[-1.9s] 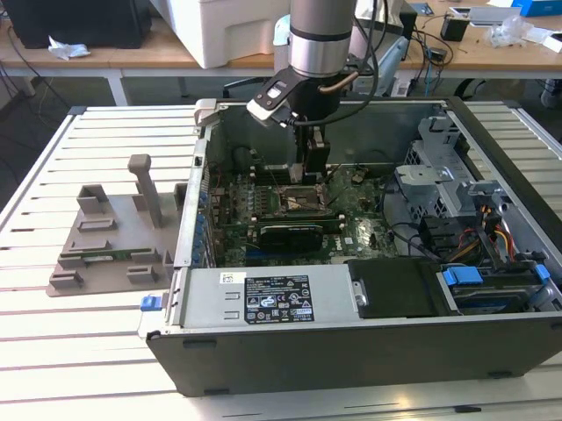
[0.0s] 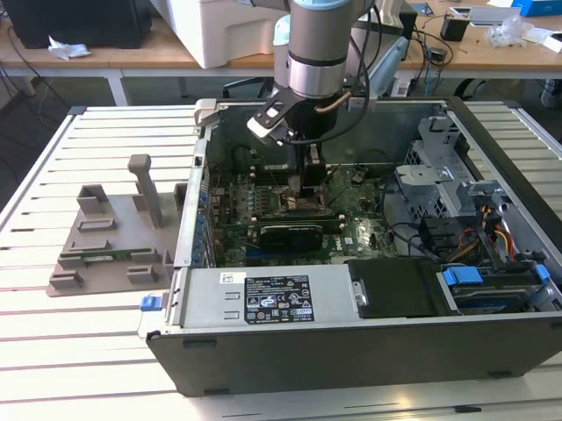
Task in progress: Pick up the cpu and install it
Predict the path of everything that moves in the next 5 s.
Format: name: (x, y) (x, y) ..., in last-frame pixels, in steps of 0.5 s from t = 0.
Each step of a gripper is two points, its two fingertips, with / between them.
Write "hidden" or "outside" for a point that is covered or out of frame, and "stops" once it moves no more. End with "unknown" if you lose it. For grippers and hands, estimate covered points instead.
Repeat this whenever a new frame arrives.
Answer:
gripper: (305, 196)/(301, 179) (304, 200)/(301, 183) (302, 208)/(299, 191) (303, 209)/(299, 192) (303, 209)/(299, 192) (303, 210)/(299, 190) (303, 203)/(300, 183) (303, 190)/(301, 180) (304, 170)/(304, 170) (304, 161)/(304, 160) (305, 157)/(305, 157)

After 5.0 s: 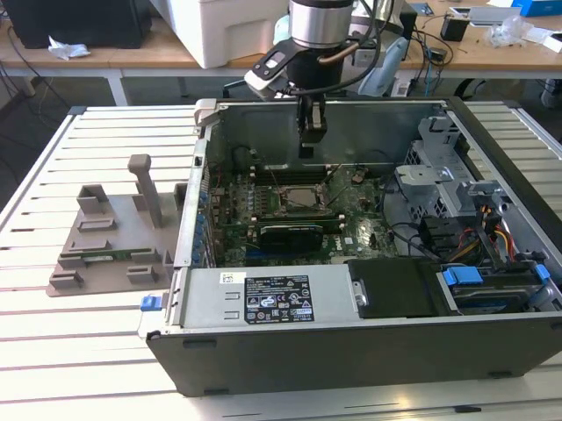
metal CPU socket retention frame: (333, 186) (333, 186) (333, 186) (333, 186) (333, 186) (333, 186) (326, 184) (319, 185) (305, 195) stops
gripper: (305, 157)/(305, 157) (305, 157)/(305, 157) (331, 158)/(331, 158) (348, 162)/(348, 162) (354, 167)/(354, 167) (350, 176)/(350, 175) (340, 176)/(340, 176) (331, 176)/(331, 176) (324, 176)/(324, 176) (314, 178)/(314, 177) (305, 183)/(304, 183)

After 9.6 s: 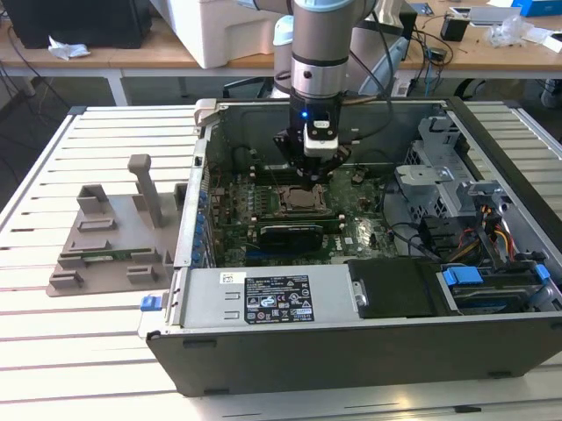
gripper: (307, 189)/(307, 189) (308, 189)/(308, 189) (309, 189)/(308, 189) (309, 189)/(309, 188) (310, 188)/(310, 188) (310, 188)/(310, 188) (311, 188)/(311, 188) (311, 188)/(311, 188) (312, 180)/(312, 180) (313, 168)/(313, 168) (309, 167)/(309, 167)

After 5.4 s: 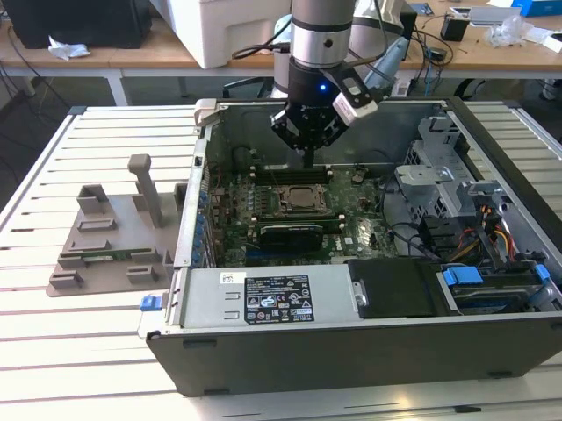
gripper: (308, 166)/(308, 166) (292, 166)/(291, 166) (286, 167)/(286, 167) (282, 167)/(281, 167) (278, 167)/(277, 167) (273, 167)/(273, 167) (267, 166)/(267, 166) (259, 166)/(259, 166) (258, 163)/(258, 163) (261, 161)/(260, 161) (270, 161)/(269, 161)

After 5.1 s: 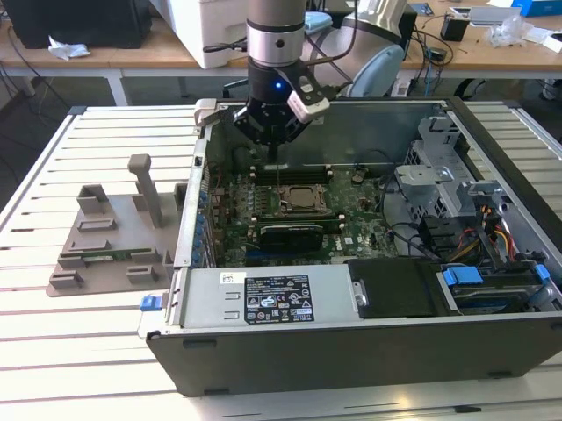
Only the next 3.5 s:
thin metal socket lever: (278, 175) (295, 178) stops
gripper: (271, 161)/(270, 161) (282, 161)/(282, 161) (283, 160)/(283, 160) (283, 159)/(282, 159) (283, 163)/(283, 163) (284, 164)/(284, 164) (285, 166)/(284, 166) (285, 169)/(285, 169)

